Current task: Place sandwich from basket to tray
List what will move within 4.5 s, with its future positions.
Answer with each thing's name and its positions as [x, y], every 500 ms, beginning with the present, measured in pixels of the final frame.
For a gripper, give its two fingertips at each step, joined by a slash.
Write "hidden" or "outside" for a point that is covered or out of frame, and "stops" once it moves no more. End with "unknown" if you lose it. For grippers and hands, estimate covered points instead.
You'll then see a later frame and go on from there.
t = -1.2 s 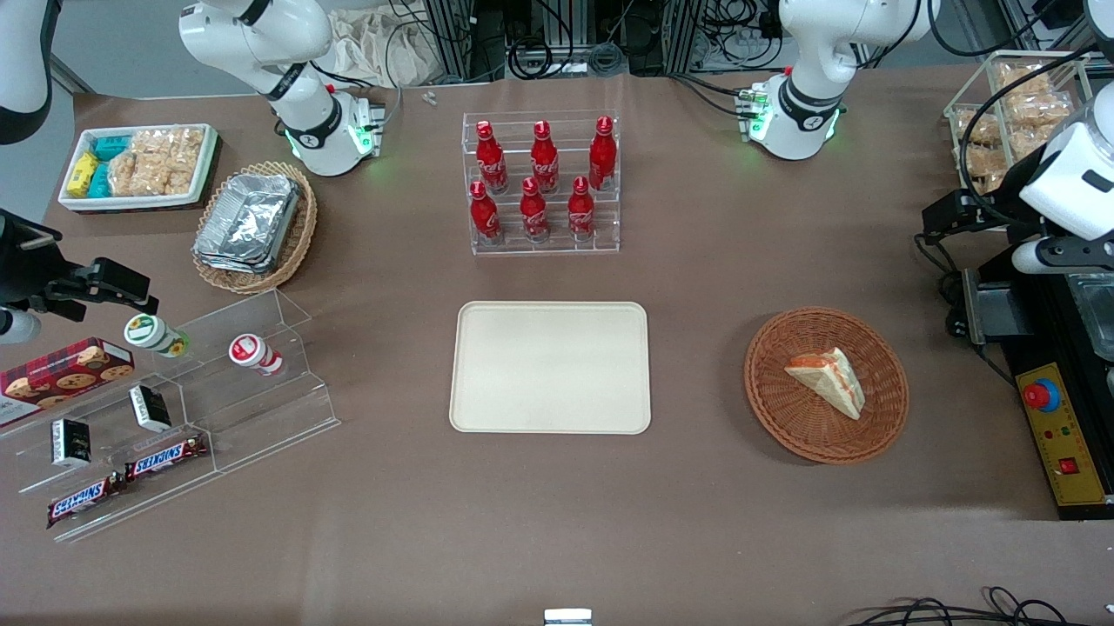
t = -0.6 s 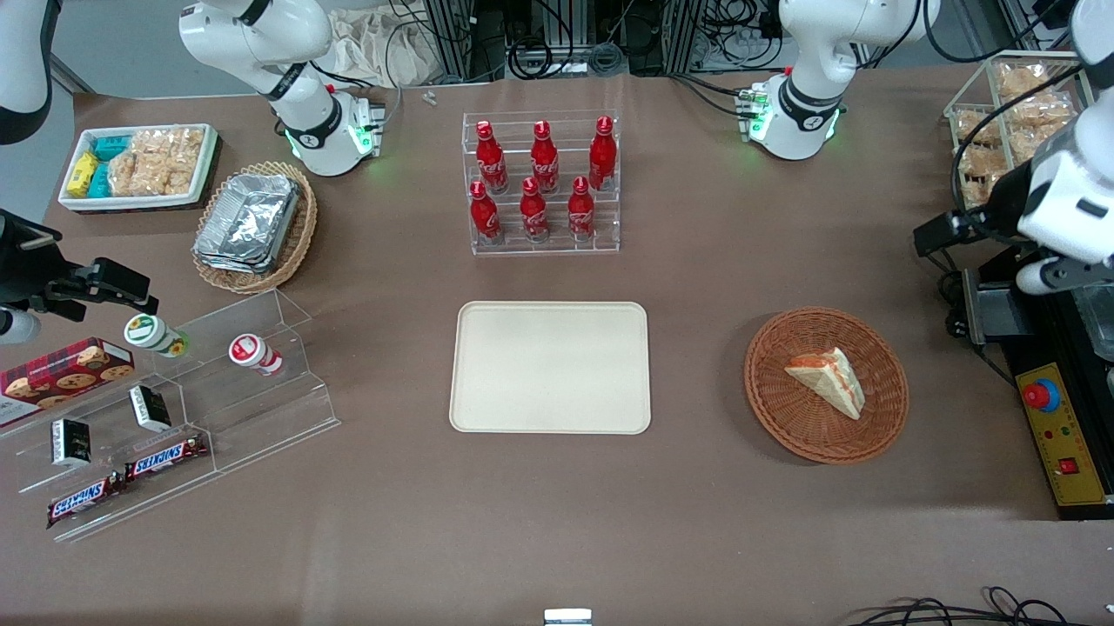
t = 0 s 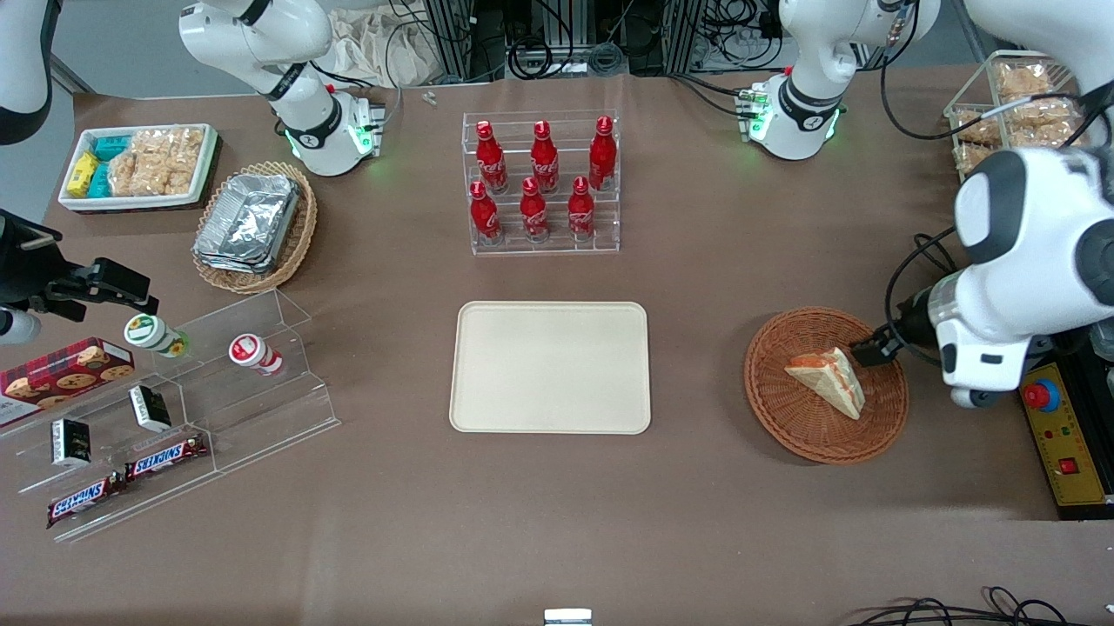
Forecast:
triangular sandwich: [830, 379] [830, 379] [830, 379] [827, 375] [773, 362] [662, 360] [632, 369] stops
gripper: [860, 358]/[901, 321] [837, 390]/[861, 348] [823, 397]/[842, 357] [831, 394]/[839, 376] [771, 349]/[780, 342] [646, 340]/[656, 338] [626, 360]/[642, 359] [610, 369]/[659, 366] [726, 331]/[785, 315] [861, 281]/[926, 272]

